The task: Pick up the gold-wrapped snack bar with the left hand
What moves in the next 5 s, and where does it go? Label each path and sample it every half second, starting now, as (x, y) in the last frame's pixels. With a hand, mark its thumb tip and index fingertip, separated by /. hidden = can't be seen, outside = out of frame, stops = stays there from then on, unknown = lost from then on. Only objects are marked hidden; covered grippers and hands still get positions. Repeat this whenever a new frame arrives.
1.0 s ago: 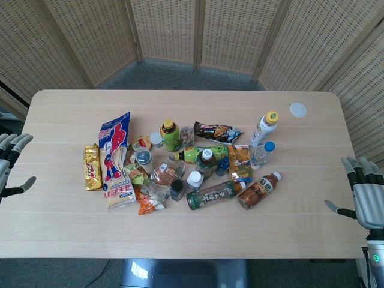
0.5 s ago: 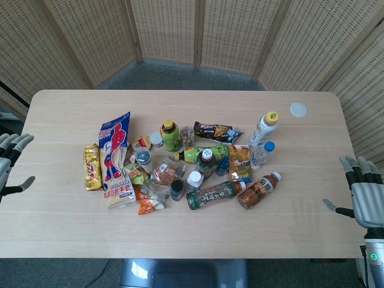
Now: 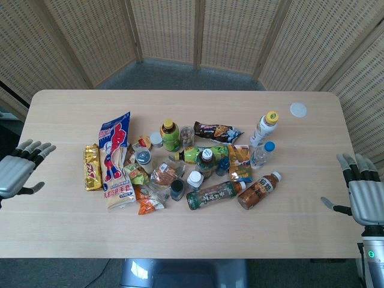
gold-wrapped snack bar: (92, 167) (92, 167) (93, 167) (93, 167) (92, 167) (93, 168) (98, 174) (96, 175) stops
large blue and white chip bag: (116, 161) (116, 161) (116, 161) (116, 161) (116, 161) (117, 160) (122, 155) stops
left robot hand: (44, 183)/(56, 147) (61, 191)/(77, 160) (76, 190)/(93, 161) (81, 190)/(98, 162) (62, 203)/(81, 173) (64, 214)/(82, 184) (87, 214)/(102, 188) (82, 206)/(98, 176) (79, 199)/(96, 168) (87, 194)/(102, 166) (91, 194)/(105, 169)
right robot hand: (322, 198)/(338, 155) (333, 200)/(352, 157) (342, 202)/(363, 159) (346, 204)/(369, 160) (341, 203)/(363, 159) (344, 205)/(367, 161) (349, 207)/(374, 164) (345, 205)/(369, 162) (346, 205)/(370, 162) (348, 205)/(373, 163) (352, 206)/(379, 163)

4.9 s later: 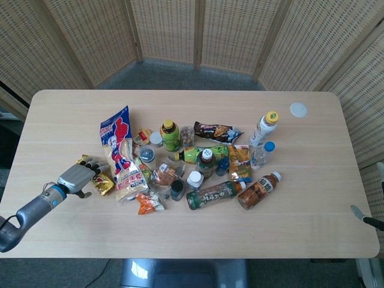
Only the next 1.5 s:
gold-wrapped snack bar: (95, 175) (91, 184) (88, 186) (73, 162)
left robot hand: (91, 194)/(107, 167) (88, 196)/(100, 176) (87, 194)/(96, 177) (74, 171)/(80, 153)

